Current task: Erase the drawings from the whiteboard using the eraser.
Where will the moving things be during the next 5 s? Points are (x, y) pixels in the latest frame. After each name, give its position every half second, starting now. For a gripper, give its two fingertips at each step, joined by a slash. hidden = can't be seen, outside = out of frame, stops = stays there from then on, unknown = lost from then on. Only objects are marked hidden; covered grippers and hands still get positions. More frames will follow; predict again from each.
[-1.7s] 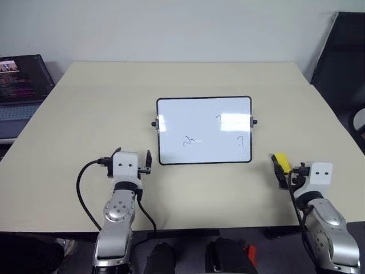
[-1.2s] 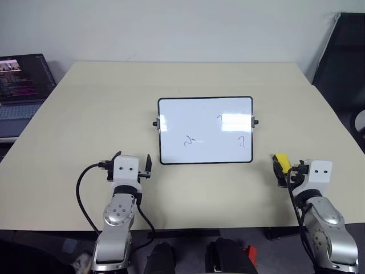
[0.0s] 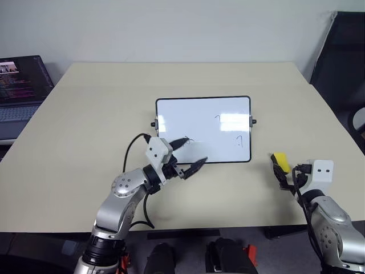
yellow eraser: (281, 164) (281, 164) (281, 164) (281, 163) (281, 162) (281, 157) (270, 143) (252, 135) (243, 137) (248, 148) (251, 146)
left gripper: (189, 138)/(208, 158) (195, 146)/(209, 167) (201, 153)/(211, 177) (206, 159)/(212, 184) (204, 157)/(211, 182) (201, 151)/(210, 175) (199, 140)/(208, 162) (199, 136)/(209, 158) (198, 138)/(208, 160) (198, 141)/(208, 163) (199, 141)/(210, 163)
right gripper: (273, 163)/(300, 167) (272, 161)/(298, 163) (270, 159)/(296, 159) (268, 157)/(293, 156) (270, 157)/(289, 156) (270, 152)/(286, 151) (258, 136)/(274, 138) (240, 128)/(256, 131) (232, 133)/(248, 134) (238, 146)/(254, 144) (239, 142)/(255, 141)

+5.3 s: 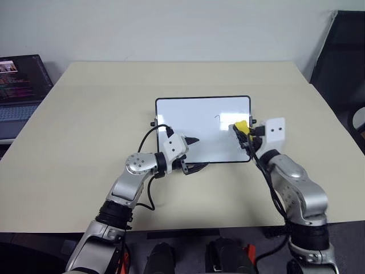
yellow eraser: (246, 131) (244, 139) (249, 149) (247, 142) (246, 147) (244, 142) (234, 120) (226, 116) (221, 118) (216, 121) (218, 129)
left gripper: (200, 140)/(210, 162) (198, 140)/(209, 162) (199, 140)/(209, 163) (199, 140)/(209, 162) (197, 140)/(208, 162) (194, 129)/(207, 151) (191, 114)/(206, 135) (190, 117)/(204, 137) (188, 118)/(203, 139) (187, 119)/(202, 140) (183, 125)/(199, 145)
right gripper: (233, 126)/(250, 127) (234, 136)/(249, 134) (238, 147)/(254, 144) (235, 140)/(251, 138) (235, 146)/(251, 143) (232, 140)/(249, 138) (222, 119)/(238, 116) (215, 116)/(230, 112) (210, 119)/(225, 114) (205, 121)/(220, 117) (207, 130)/(221, 124)

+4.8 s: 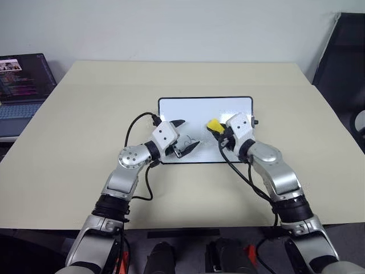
yellow eraser: (218, 128) (216, 131) (210, 132) (187, 135) (190, 135) (193, 143) (195, 133) (190, 143) (191, 155) (197, 153) (204, 147)
left gripper: (185, 120)/(200, 141) (180, 132)/(196, 151) (174, 141)/(191, 160) (164, 143)/(183, 159) (165, 138)/(184, 154) (164, 140)/(183, 156) (161, 146)/(181, 162) (161, 147)/(181, 162) (164, 145)/(183, 161) stops
right gripper: (208, 128)/(222, 123) (206, 132)/(220, 125) (201, 134)/(213, 126) (179, 138)/(190, 128) (184, 138)/(194, 129) (186, 146)/(196, 137) (188, 136)/(198, 127) (183, 147)/(192, 136) (184, 159)/(193, 148) (190, 156)/(200, 146) (197, 150)/(207, 140)

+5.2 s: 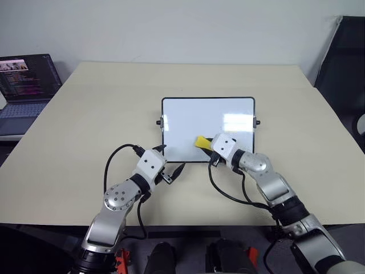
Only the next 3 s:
yellow eraser: (207, 144) (210, 143) (238, 141) (284, 151) (290, 163) stops
left gripper: (167, 145)/(185, 163) (169, 143)/(188, 161) (176, 141)/(193, 159) (205, 151)/(214, 175) (210, 159)/(214, 184) (210, 159)/(215, 184) (193, 144)/(206, 164)
right gripper: (200, 147)/(209, 138) (202, 145)/(212, 136) (225, 139)/(241, 136) (271, 146)/(288, 146) (278, 158)/(295, 157) (275, 158)/(299, 156) (273, 153)/(299, 153)

